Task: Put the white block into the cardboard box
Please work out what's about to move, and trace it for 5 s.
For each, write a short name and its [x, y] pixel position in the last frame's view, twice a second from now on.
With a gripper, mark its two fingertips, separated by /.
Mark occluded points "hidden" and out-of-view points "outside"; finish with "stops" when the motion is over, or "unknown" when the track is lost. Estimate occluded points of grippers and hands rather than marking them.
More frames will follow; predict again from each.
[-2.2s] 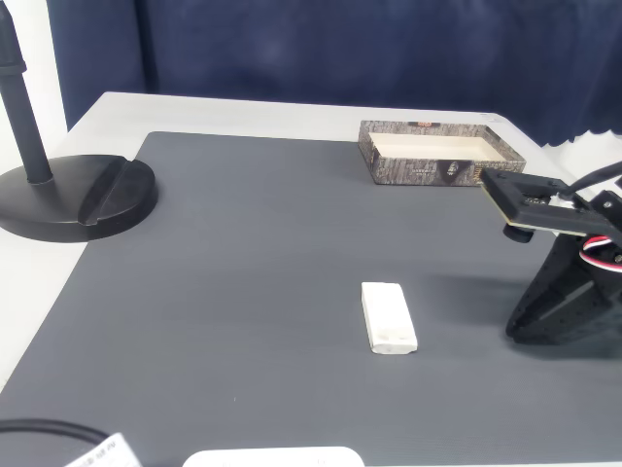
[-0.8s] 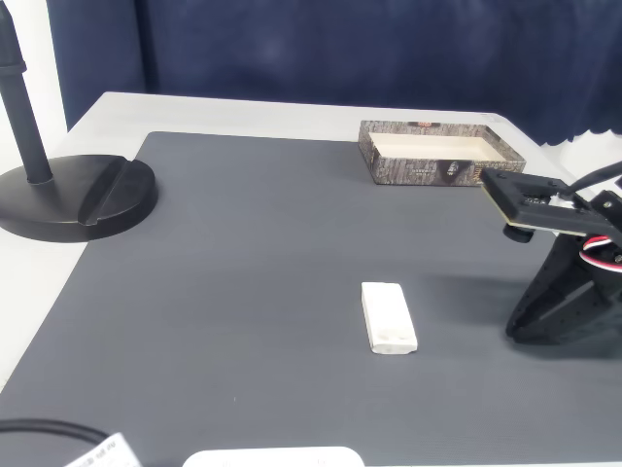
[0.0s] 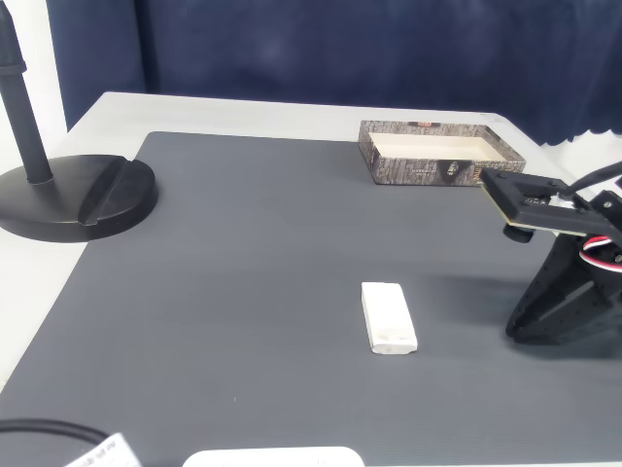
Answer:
black robot gripper: [508, 333]/[516, 340] [508, 333]/[516, 340] [508, 333]/[516, 340] [508, 333]/[516, 340] [508, 333]/[516, 340] [511, 331]/[519, 338] [515, 329]/[523, 336] [512, 321]/[520, 328] [480, 290]/[486, 297] [434, 281]/[440, 288] [381, 286]/[386, 294]

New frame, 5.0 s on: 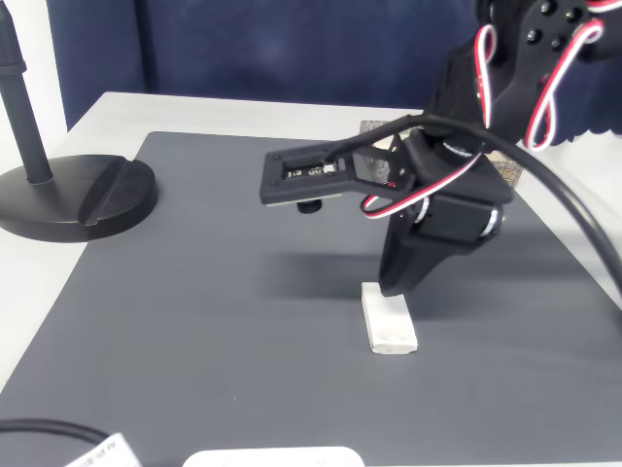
black robot gripper: [381, 286]/[386, 294] [373, 279]/[381, 286] [376, 277]/[386, 282] [381, 277]/[393, 279] [387, 276]/[400, 276] [379, 281]/[410, 282] [371, 286]/[420, 288] [365, 293]/[423, 295] [358, 301]/[421, 304] [357, 310]/[422, 312] [359, 316]/[423, 317]

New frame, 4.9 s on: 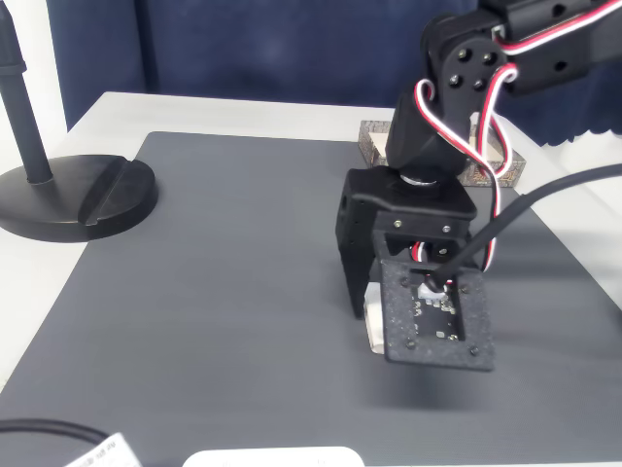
white block: [389, 318] [389, 318] [390, 318] [391, 318] [403, 261] [415, 204] [425, 152] [436, 124] [448, 109] [444, 124] [439, 139]
black robot gripper: [359, 316]/[423, 317] [361, 317]/[424, 316] [363, 318]/[417, 317] [364, 319]/[410, 317] [385, 254]/[419, 267] [405, 189]/[427, 217] [421, 138]/[432, 166] [435, 112]/[441, 136] [450, 97]/[453, 119] [443, 112]/[449, 133] [435, 127]/[445, 148]

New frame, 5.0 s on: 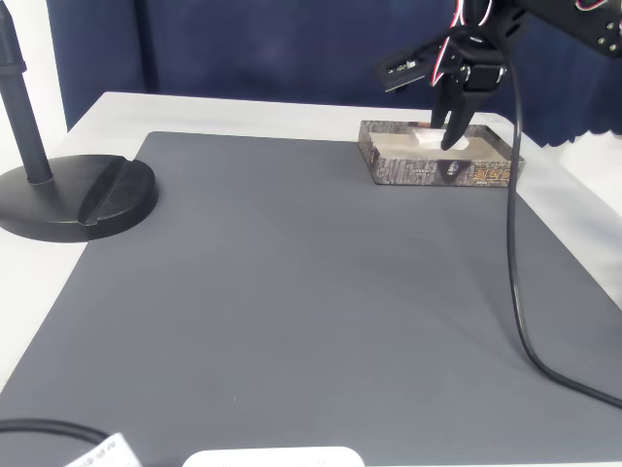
white block: [439, 139] [436, 144] [432, 149] [429, 153] stops
black robot gripper: [435, 127]/[445, 148] [431, 132]/[442, 152] [427, 136]/[439, 157] [423, 130]/[438, 150] [420, 107]/[440, 128] [425, 128]/[442, 145] [435, 177]/[444, 188] [462, 227]/[468, 235] [501, 278]/[509, 286] [504, 304]/[512, 312] [498, 324]/[506, 332]

